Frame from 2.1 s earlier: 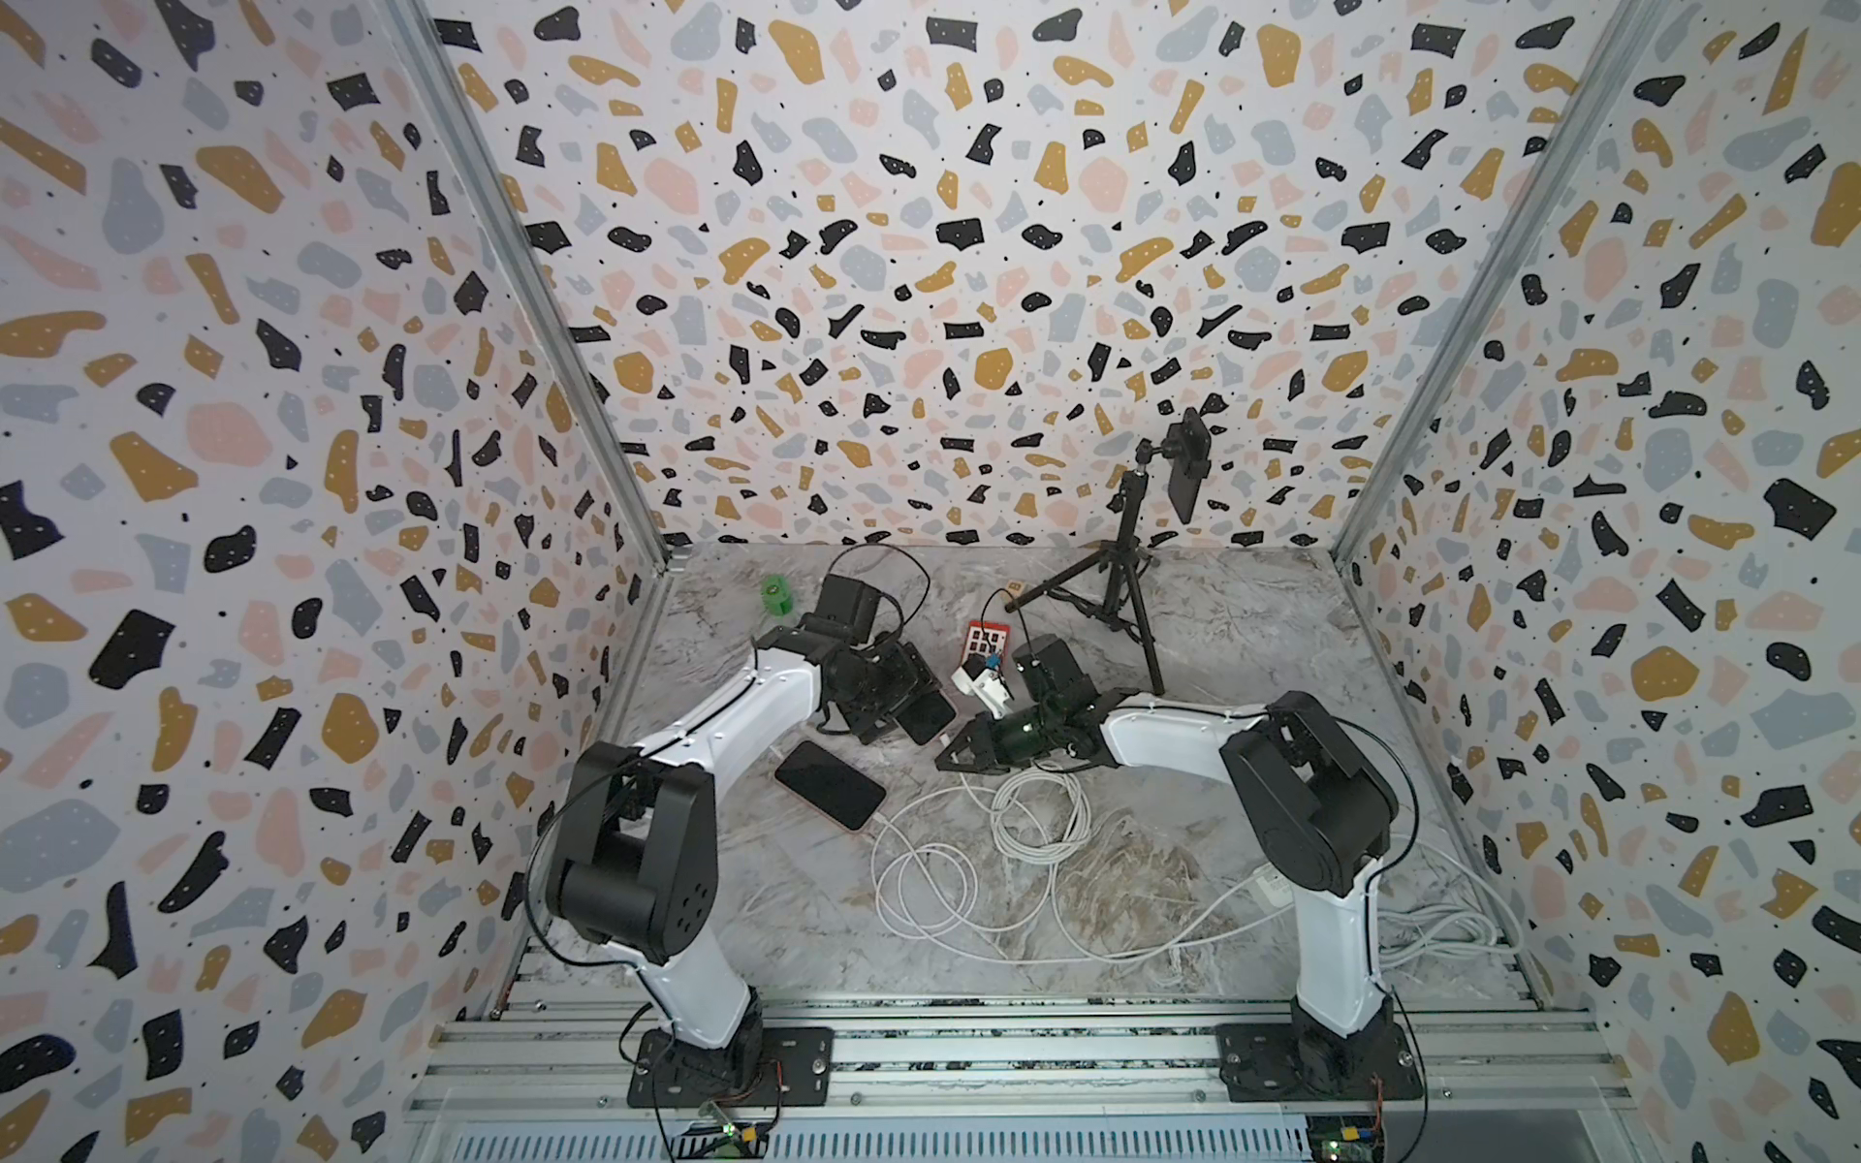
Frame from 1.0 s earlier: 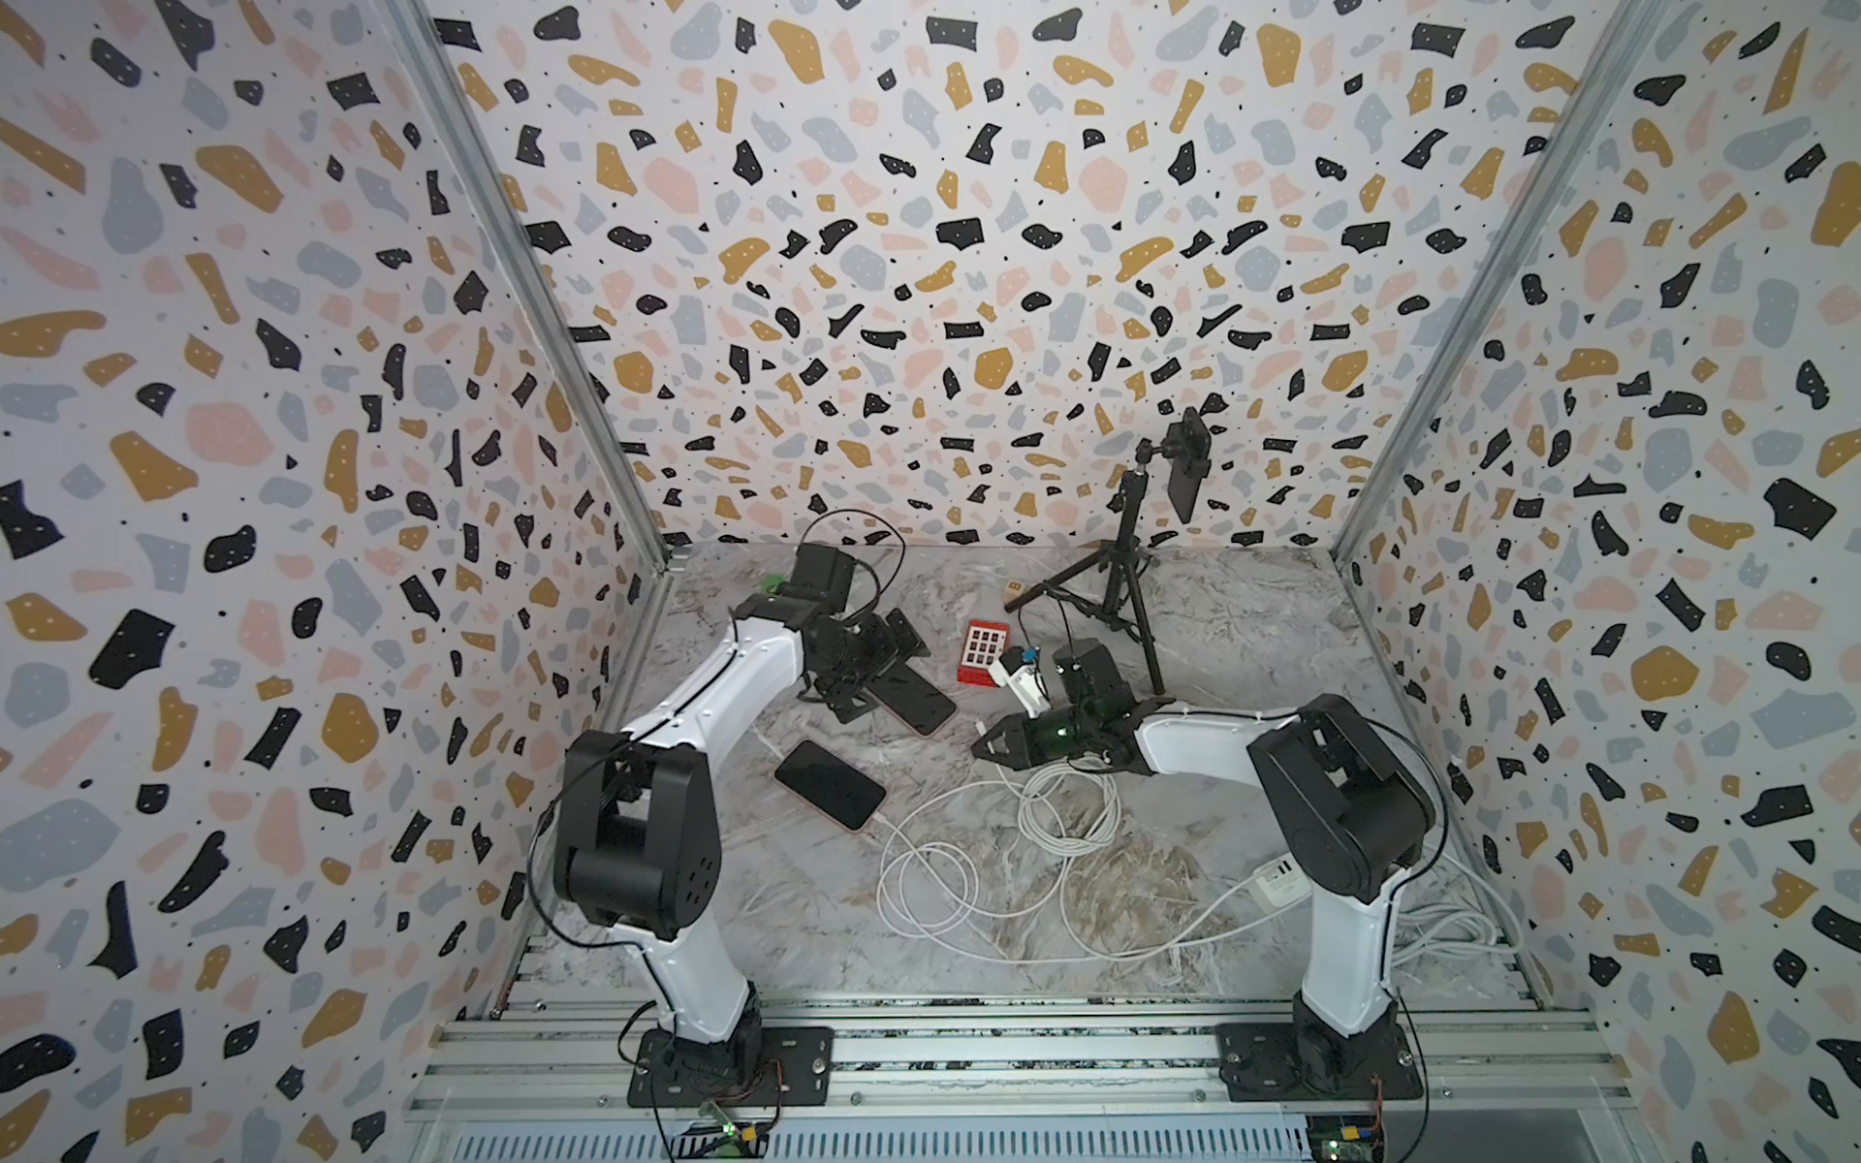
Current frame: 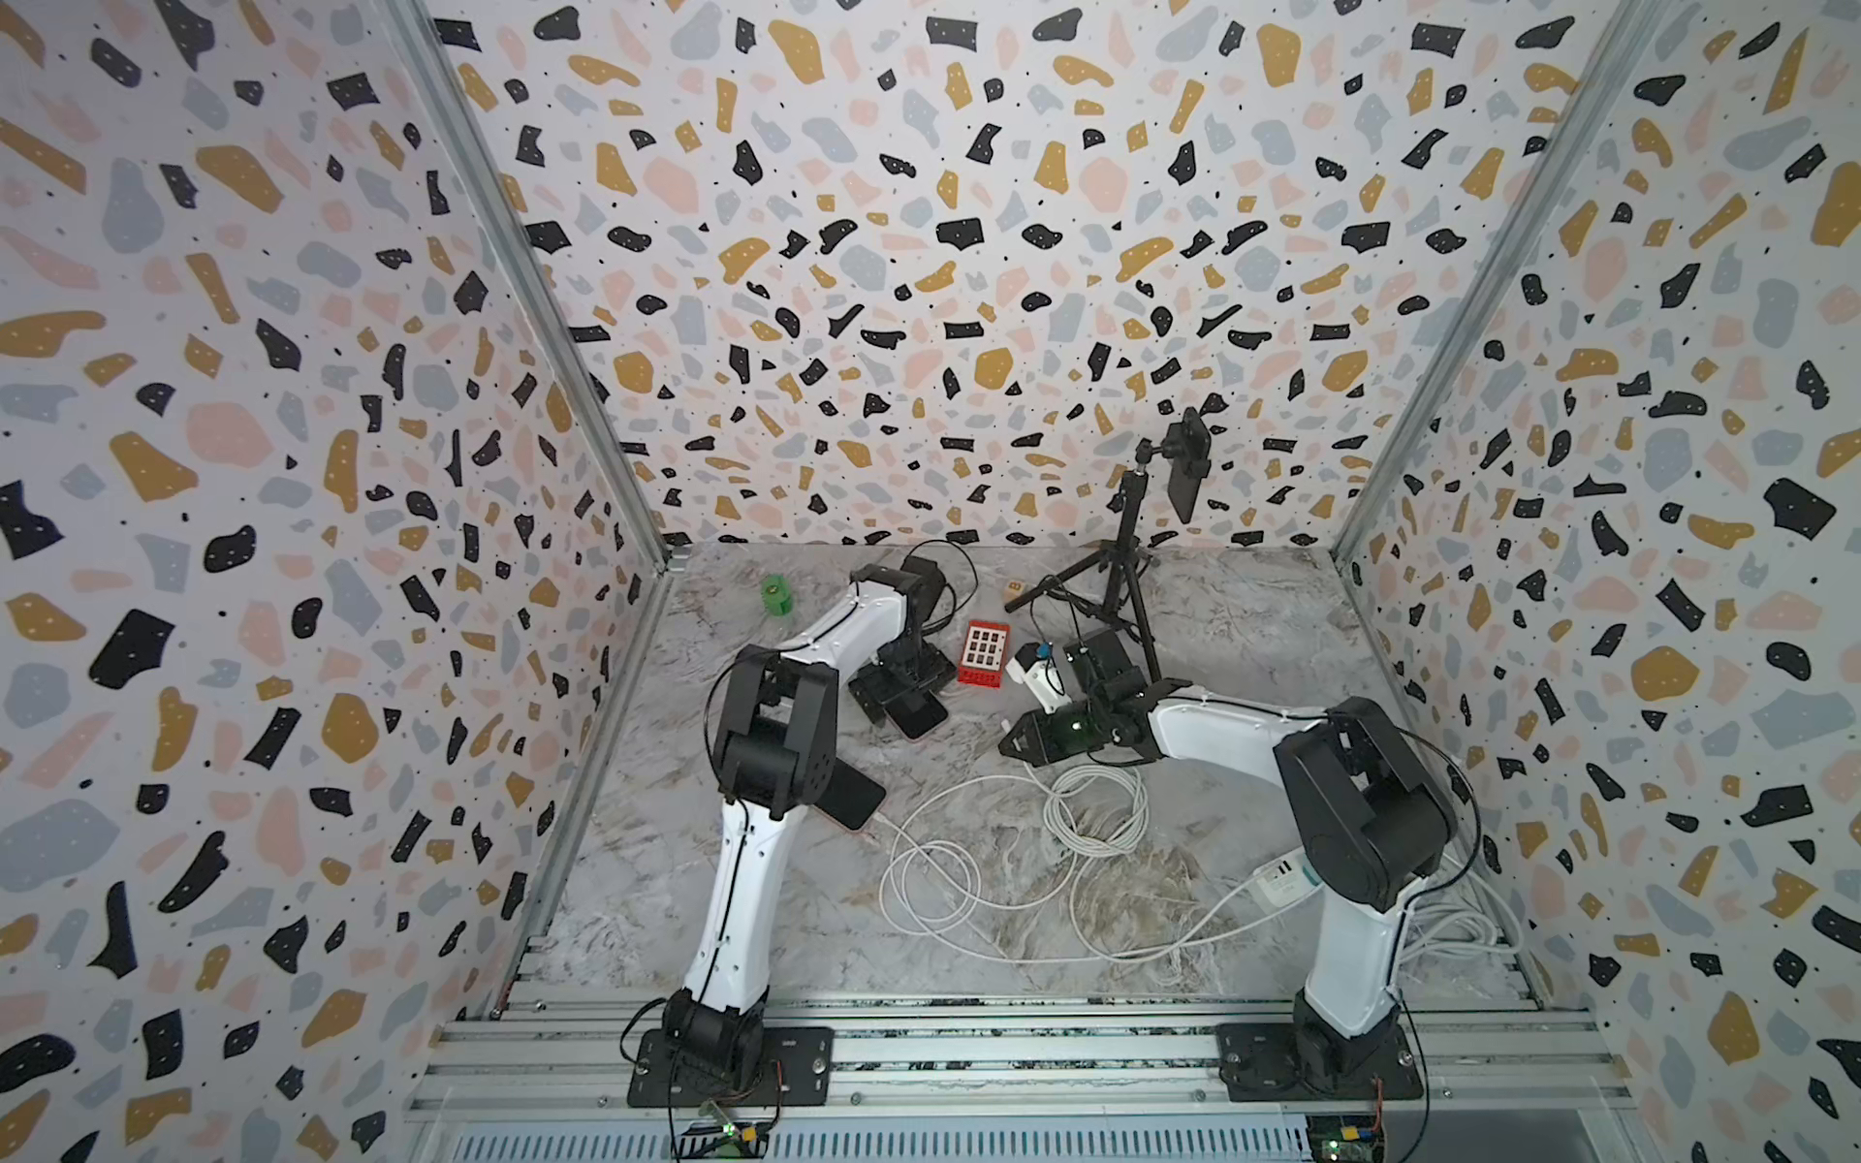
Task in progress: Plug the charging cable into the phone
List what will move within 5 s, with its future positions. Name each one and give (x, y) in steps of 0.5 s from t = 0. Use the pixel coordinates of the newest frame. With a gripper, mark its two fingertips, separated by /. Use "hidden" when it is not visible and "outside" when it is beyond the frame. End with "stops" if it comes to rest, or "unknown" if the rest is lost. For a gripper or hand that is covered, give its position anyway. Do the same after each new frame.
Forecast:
right gripper: (1000, 753)/(997, 744) (989, 756)/(986, 747) (970, 763)/(968, 754) (961, 766)/(958, 758) (963, 765)/(960, 756) (964, 766)/(961, 757) (965, 768)/(963, 759) (967, 768)/(964, 759) (976, 769)/(974, 761) (967, 766)/(964, 758) (944, 765)/(941, 756)

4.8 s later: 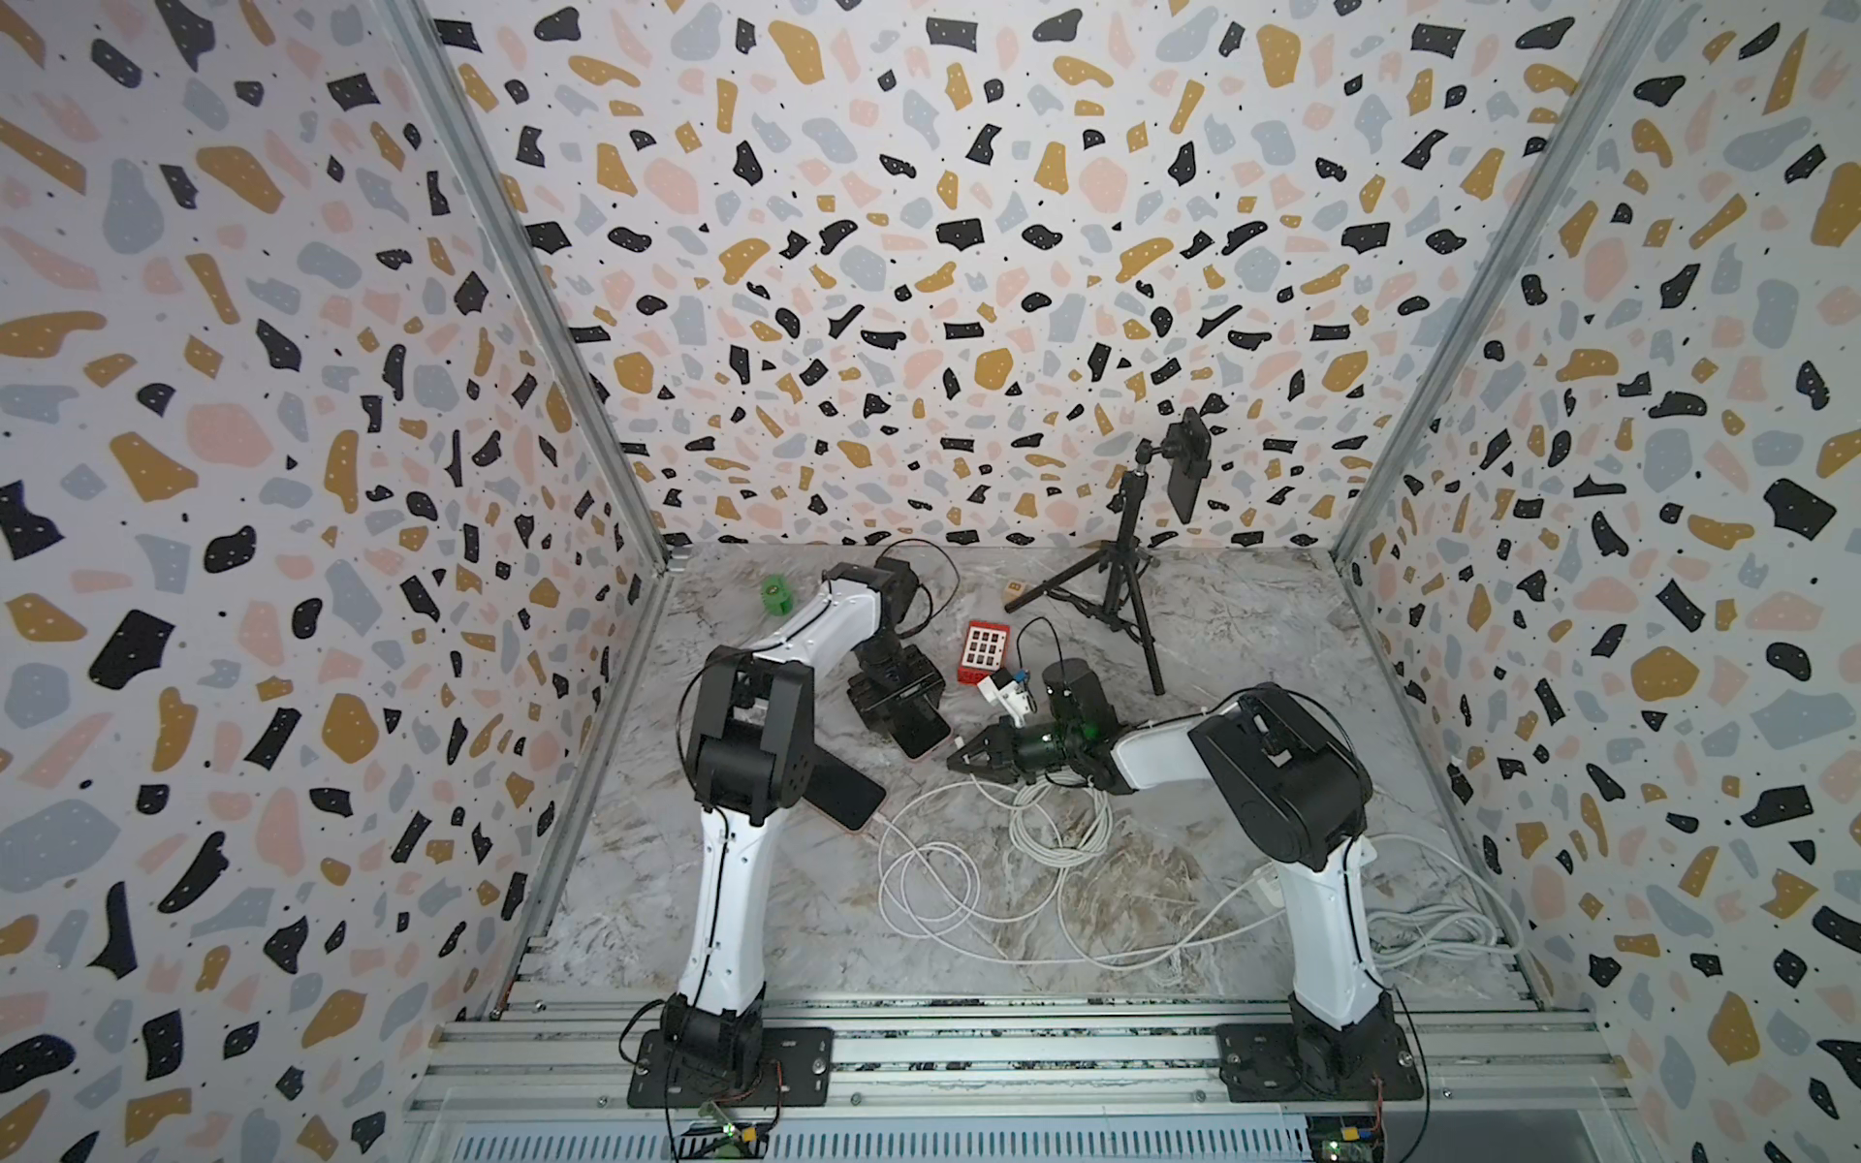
right gripper: (948, 765)/(945, 756) (939, 765)/(936, 756) (936, 765)/(933, 756) (934, 765)/(931, 756) (931, 771)/(928, 763) (928, 780)/(925, 772) (930, 788)/(928, 779) (932, 786)/(929, 777) (938, 767)/(935, 758) (956, 748)/(948, 730) (1041, 754)/(1027, 720)

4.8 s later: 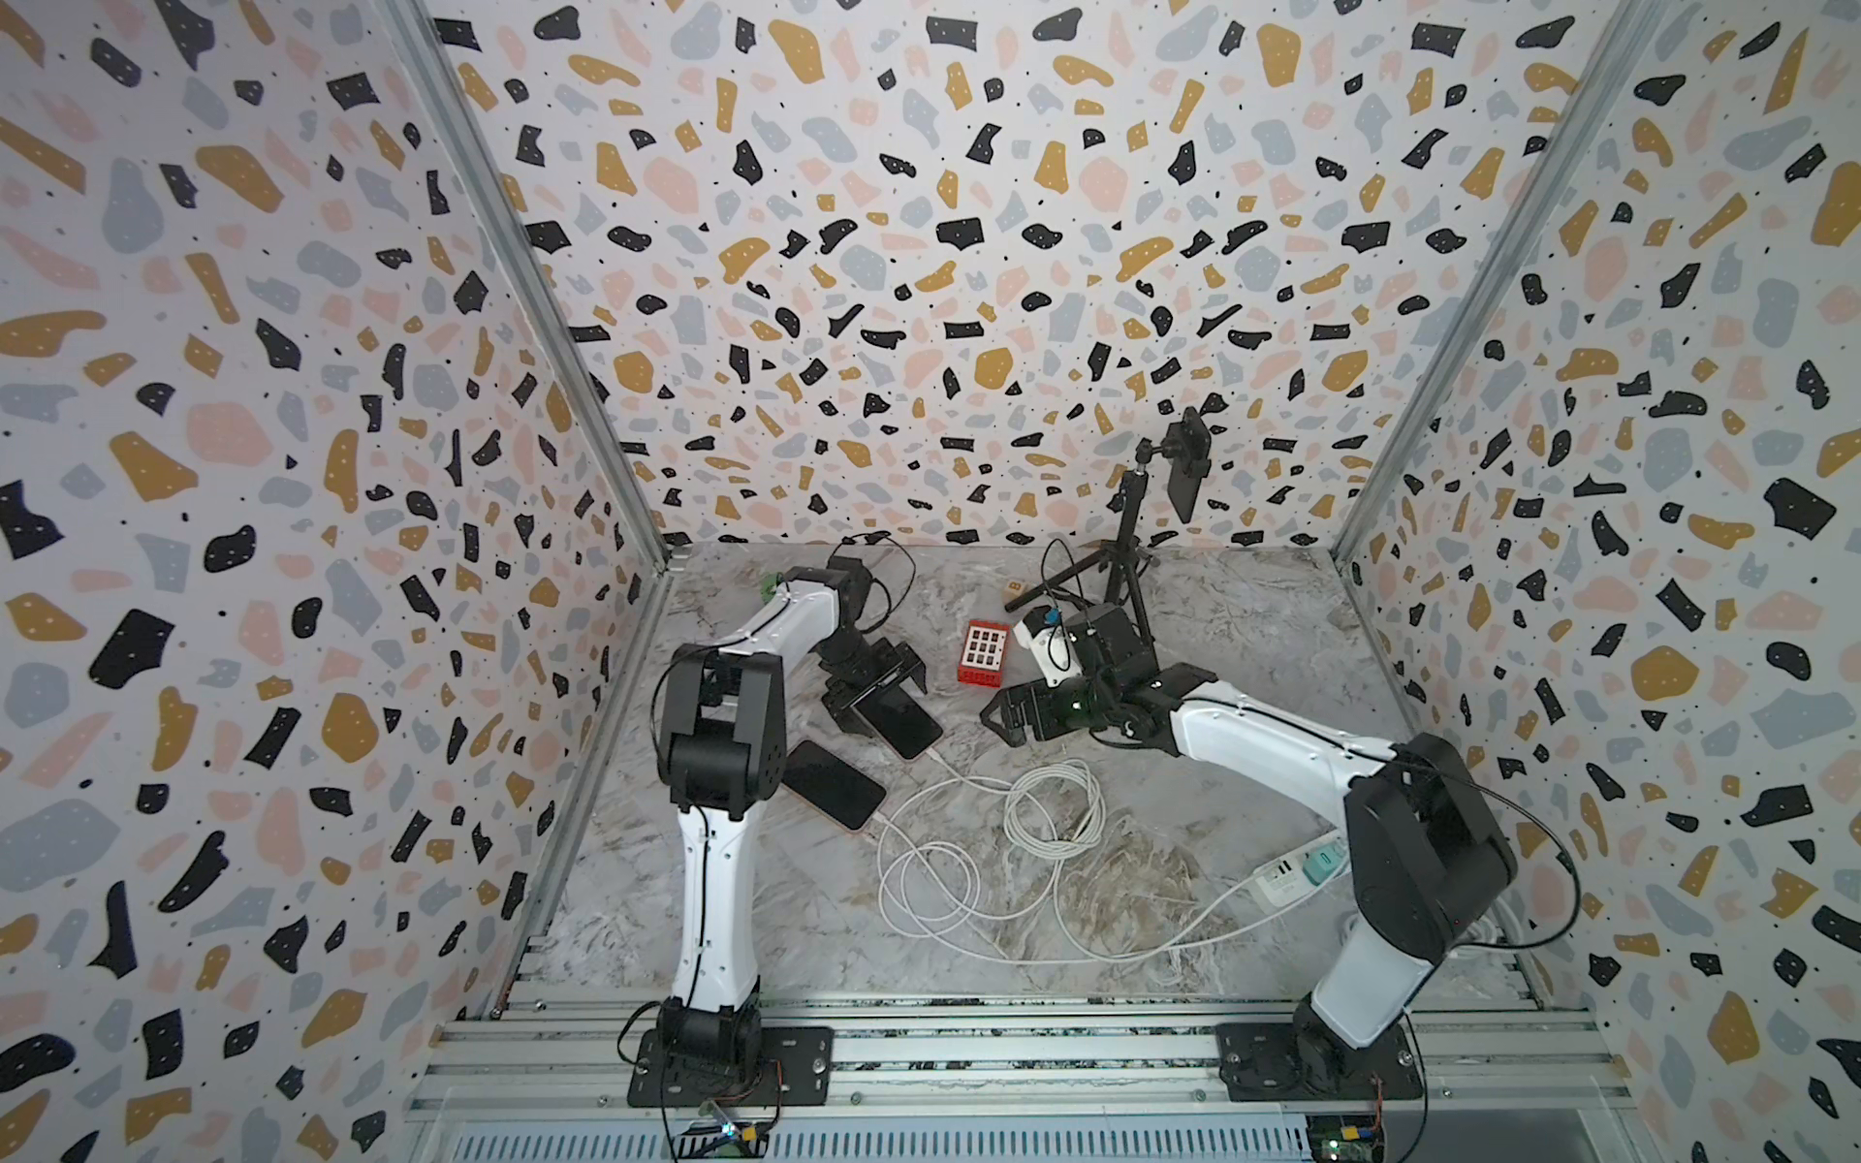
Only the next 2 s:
left gripper: (852, 724)/(922, 683) (840, 754)/(875, 721) (829, 783)/(832, 757) (826, 767)/(828, 741) (823, 762)/(826, 736)
right gripper: (1000, 744)/(983, 712) (1122, 774)/(1114, 736) (1233, 805)/(1233, 762) (1210, 770)/(1210, 727) (1213, 770)/(1213, 730)

